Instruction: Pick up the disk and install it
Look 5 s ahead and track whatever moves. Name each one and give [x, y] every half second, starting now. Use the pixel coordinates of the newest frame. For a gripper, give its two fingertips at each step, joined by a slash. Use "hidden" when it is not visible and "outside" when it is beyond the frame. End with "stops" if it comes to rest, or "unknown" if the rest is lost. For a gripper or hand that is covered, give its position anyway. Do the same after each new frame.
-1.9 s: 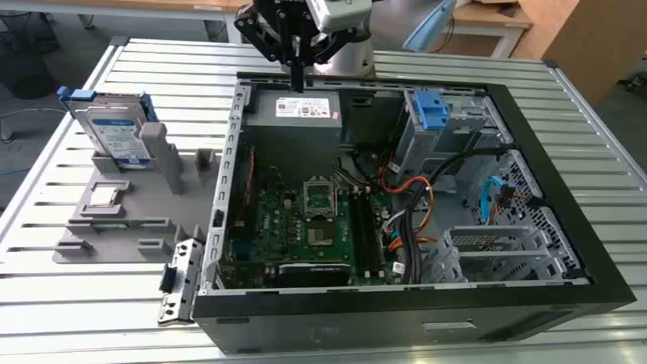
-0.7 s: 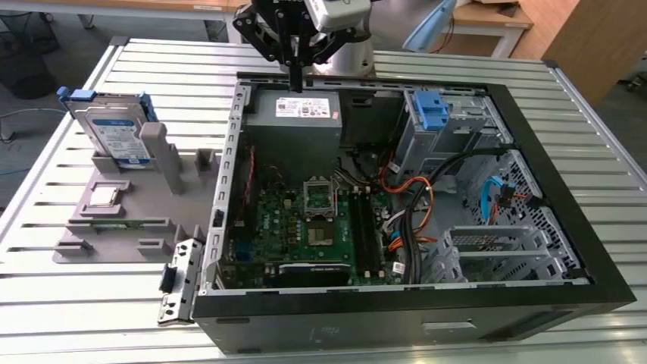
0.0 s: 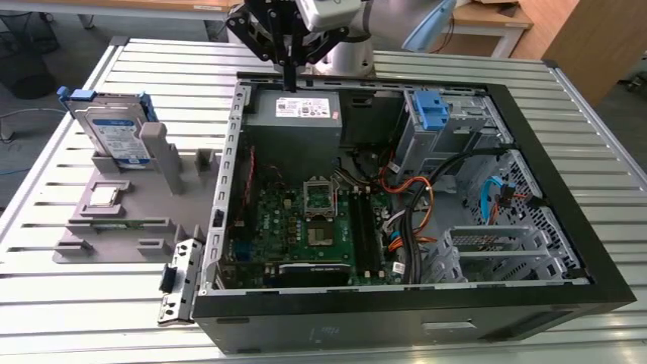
gripper: [290, 91]/[290, 91] [287, 91]/[287, 91] [287, 91]/[287, 91] [284, 91]/[284, 91] [277, 91]/[277, 91] [273, 91]/[273, 91] [273, 91]/[272, 91] [272, 91]/[272, 91] [268, 91]/[268, 91] [262, 90]/[262, 90] [255, 90]/[255, 90]

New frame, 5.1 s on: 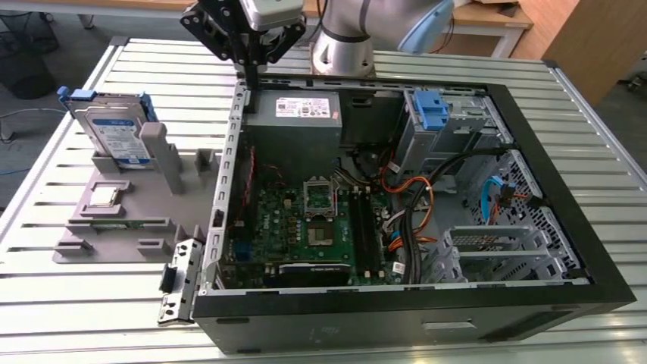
gripper: [254, 90]/[254, 90] [247, 90]/[247, 90] [239, 90]/[239, 90] [231, 91]/[231, 90] [227, 91]/[227, 91] [221, 91]/[221, 91] [215, 91]/[215, 91] [211, 91]/[211, 91] [204, 91]/[204, 91] stops

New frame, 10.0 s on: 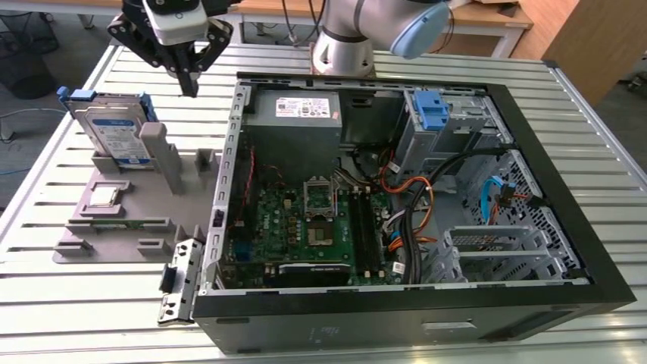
gripper: [190, 97]/[190, 97] [177, 97]/[177, 97] [166, 97]/[166, 97] [166, 97]/[166, 97] [166, 97]/[166, 97] [166, 97]/[165, 97] [160, 98]/[160, 98] [153, 98]/[153, 98] [143, 98]/[143, 98] [130, 98]/[130, 98] [114, 98]/[114, 98]

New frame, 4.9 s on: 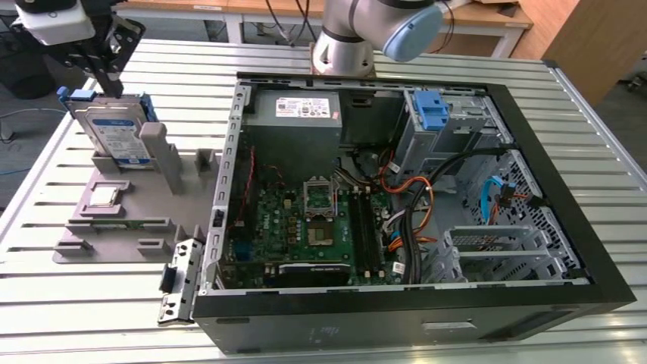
gripper: [117, 98]/[117, 98] [102, 98]/[102, 98] [96, 98]/[96, 98] [93, 98]/[93, 98] [85, 98]/[85, 98] [75, 99]/[74, 99] [71, 99]/[71, 99] [65, 99]/[65, 99] [56, 99]/[56, 99] [45, 99]/[44, 99] [42, 99]/[42, 99]

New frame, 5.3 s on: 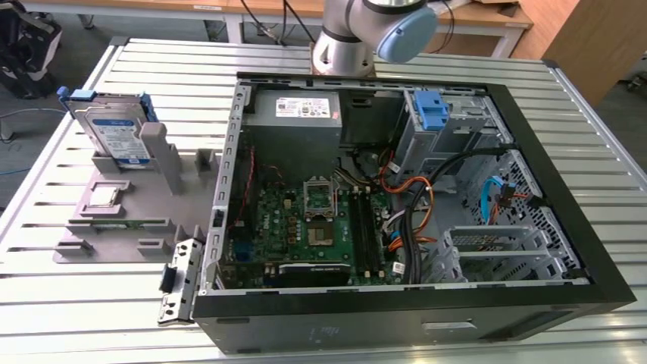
gripper: [44, 99]/[43, 99] [57, 97]/[57, 97] [76, 98]/[76, 98] [94, 97]/[94, 97] [105, 96]/[105, 96] stops

